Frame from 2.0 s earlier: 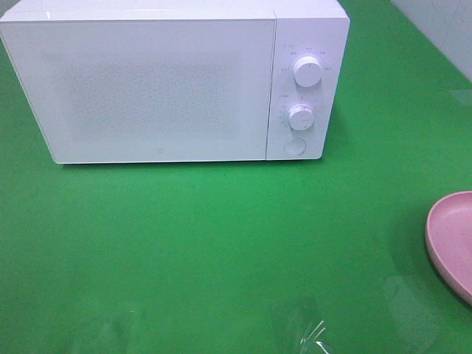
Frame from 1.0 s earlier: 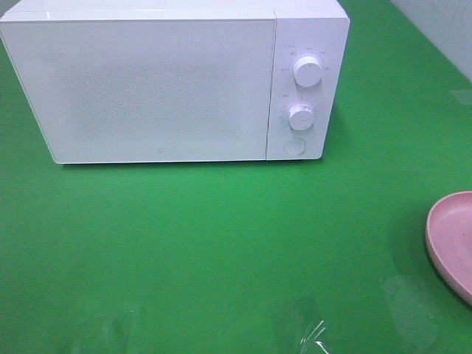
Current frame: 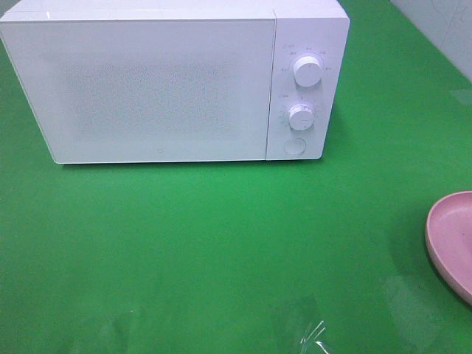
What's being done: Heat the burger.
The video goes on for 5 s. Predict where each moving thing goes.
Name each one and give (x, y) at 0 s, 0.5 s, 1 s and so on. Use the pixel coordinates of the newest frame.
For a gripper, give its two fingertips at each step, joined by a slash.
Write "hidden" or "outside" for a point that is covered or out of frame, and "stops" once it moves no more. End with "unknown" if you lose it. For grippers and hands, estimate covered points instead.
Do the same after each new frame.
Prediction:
black robot gripper: outside outside outside outside (405, 96)/(410, 94) (368, 122)/(373, 120) (353, 138)/(358, 136) (348, 145)/(353, 143) (343, 153)/(348, 151) (338, 158)/(343, 157) (346, 158)/(350, 156)

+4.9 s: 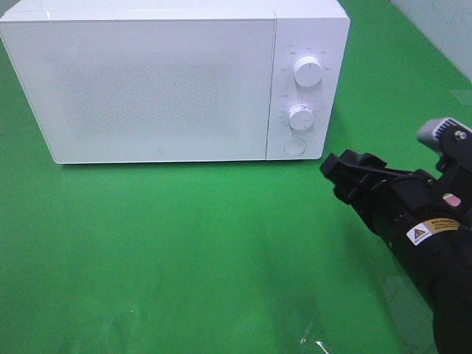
black robot gripper: (344, 154)/(349, 152) (351, 176)/(353, 170) (333, 176)/(334, 170) (316, 173)/(317, 167) (304, 166)/(305, 161) (299, 157)/(299, 153) (297, 150)/(298, 146) (295, 149)/(296, 145) stops

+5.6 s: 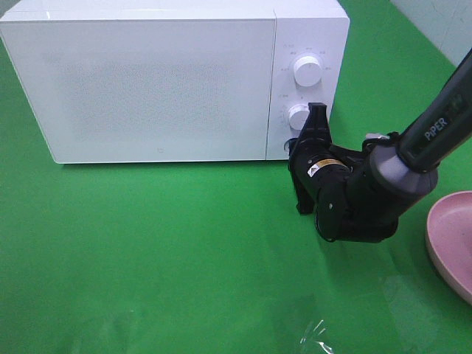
white microwave door: (150, 91) (147, 98) (144, 104) (103, 148) (55, 173) (50, 176) stops
black robot gripper: (291, 145)/(291, 141) (291, 145)/(291, 141) (291, 145)/(291, 141) (291, 145)/(291, 141) (291, 145)/(291, 141) (288, 155)/(289, 150) (291, 171)/(291, 167) (268, 159)/(266, 155) (315, 234)/(321, 229) (357, 249)/(382, 252) (396, 242)/(427, 245)

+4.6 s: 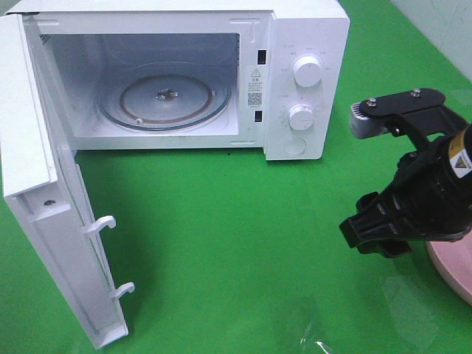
pink plate: (471, 252) (471, 252) (471, 252) (471, 252) (471, 252) (471, 252) (471, 252) (471, 251) (471, 246) (471, 240) (471, 233)
black robot gripper: (365, 249)/(395, 254) (404, 241)/(436, 243) (420, 243)/(451, 239) (424, 250)/(452, 241) (405, 262)/(452, 253) (405, 263)/(464, 256) (415, 259)/(460, 254) (425, 258)/(453, 252) (443, 262)/(460, 255) (458, 265)/(466, 258) (463, 264)/(468, 256)

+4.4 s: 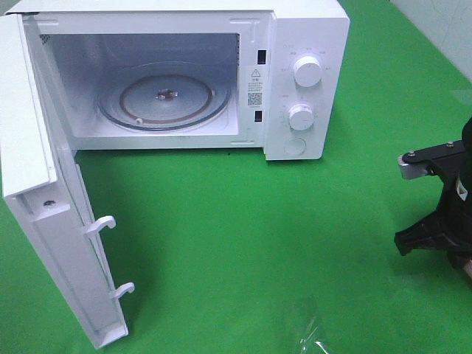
pink plate: (471, 242) (471, 235) (471, 227) (471, 220) (471, 214) (464, 200) (453, 185) (403, 186) (343, 190) (315, 192) (288, 193)
burger: hidden hidden hidden hidden hidden hidden (471, 150) (411, 146) (336, 142) (301, 148) (267, 153)
black robot gripper: (457, 265)/(466, 258) (462, 265)/(468, 256) (467, 264)/(470, 254) (471, 263)/(471, 252) (471, 253)/(471, 240) (469, 236)/(470, 222) (465, 218)/(467, 203) (424, 205)/(426, 189) (374, 193)/(375, 177) (348, 189)/(349, 172) (322, 184)/(324, 167)

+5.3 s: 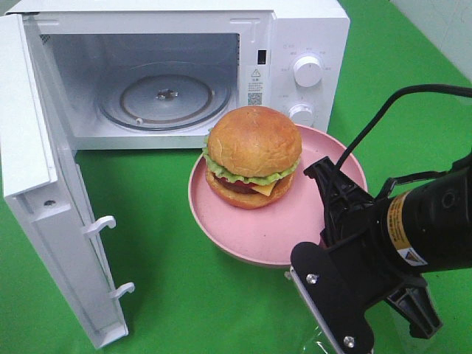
pink plate: (277, 195) (276, 194) (275, 192) (258, 188) (226, 177) (206, 161) (181, 152) (165, 139) (153, 130) (153, 114) (160, 106)
burger: (252, 157) (253, 157) (253, 156) (236, 154) (205, 142) (186, 127) (162, 119) (147, 109) (138, 100) (144, 84) (154, 75)
black robot gripper: (313, 182)/(315, 164) (317, 177)/(318, 160) (320, 173)/(322, 156) (303, 166)/(305, 150) (264, 152)/(265, 137) (236, 135)/(237, 121) (207, 125)/(208, 112) (187, 111)/(187, 98) (173, 100)/(174, 88) (175, 85)/(176, 74) (181, 78)/(181, 67)

